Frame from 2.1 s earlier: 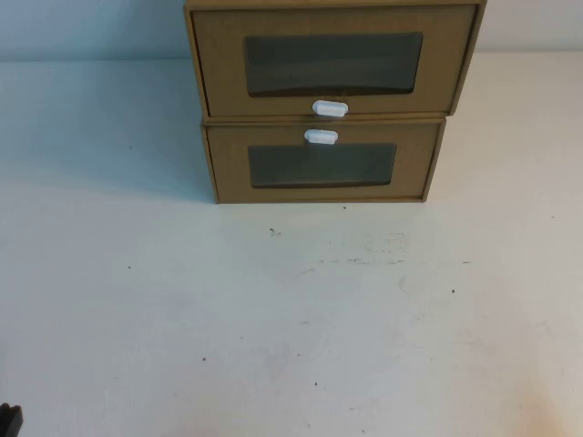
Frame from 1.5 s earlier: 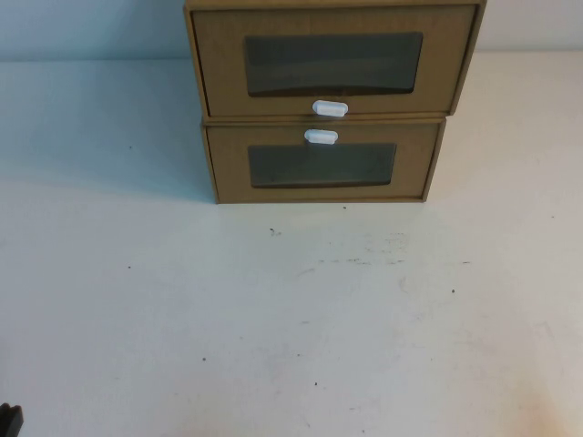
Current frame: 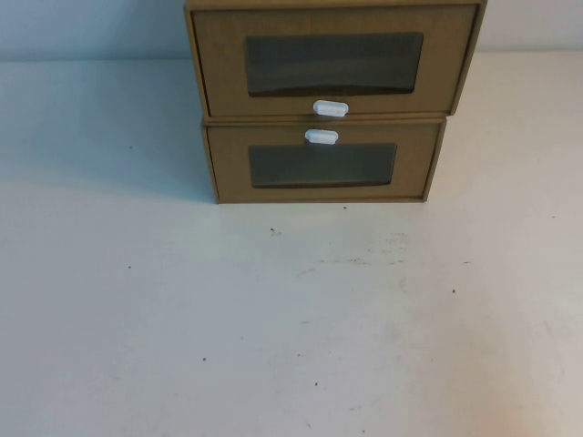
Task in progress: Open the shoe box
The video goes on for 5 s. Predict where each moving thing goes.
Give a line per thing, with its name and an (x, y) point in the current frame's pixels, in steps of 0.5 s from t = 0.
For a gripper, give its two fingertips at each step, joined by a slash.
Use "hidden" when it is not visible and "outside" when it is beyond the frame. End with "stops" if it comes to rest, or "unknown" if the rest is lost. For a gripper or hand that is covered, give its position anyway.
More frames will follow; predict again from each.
brown cardboard shoe box drawer with white handle: (334, 62) (334, 62) (334, 62) (336, 64) (337, 66) (338, 68) (338, 68) (338, 73) (338, 77) stops
right gripper: outside outside outside outside (506, 62)/(439, 221) (419, 5)/(405, 114) (335, 59)/(314, 159) (339, 94)/(327, 160) (344, 101)/(334, 153) (344, 105)/(335, 149) (341, 111)/(335, 137)

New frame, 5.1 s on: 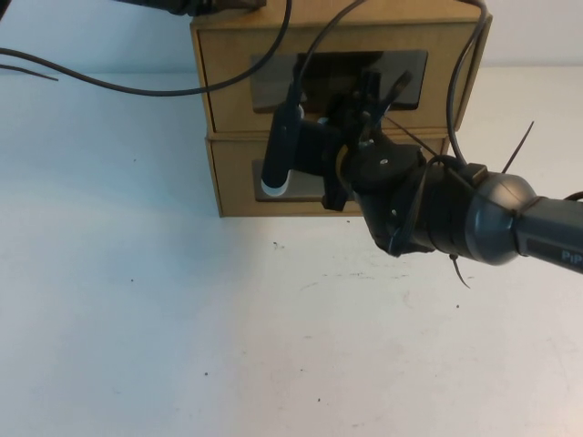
brown cardboard shoe box drawer with white handle: (339, 78) (339, 78) (340, 79) (335, 96) (327, 128) (323, 152) (319, 161) (318, 164) stops
right gripper: (340, 113)/(335, 134) (339, 117)/(337, 127) (338, 119)/(336, 130) (325, 157)/(323, 168) (310, 219)/(308, 231) (301, 267)/(299, 280) (296, 284)/(293, 296) (326, 242)/(345, 310) (364, 186)/(411, 324) (387, 153)/(451, 332) outside

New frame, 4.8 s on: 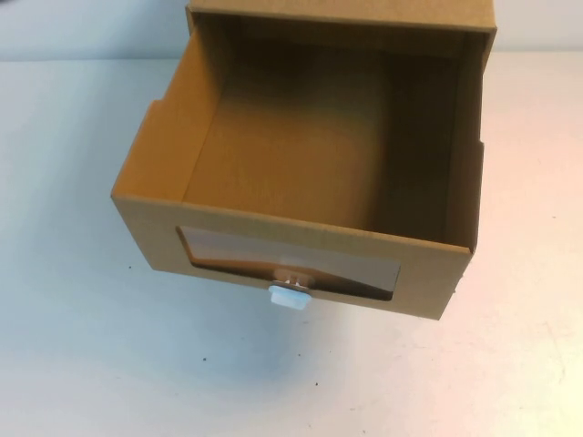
left gripper: outside outside (36, 257)/(18, 356) outside outside outside (5, 405)/(19, 408) stops

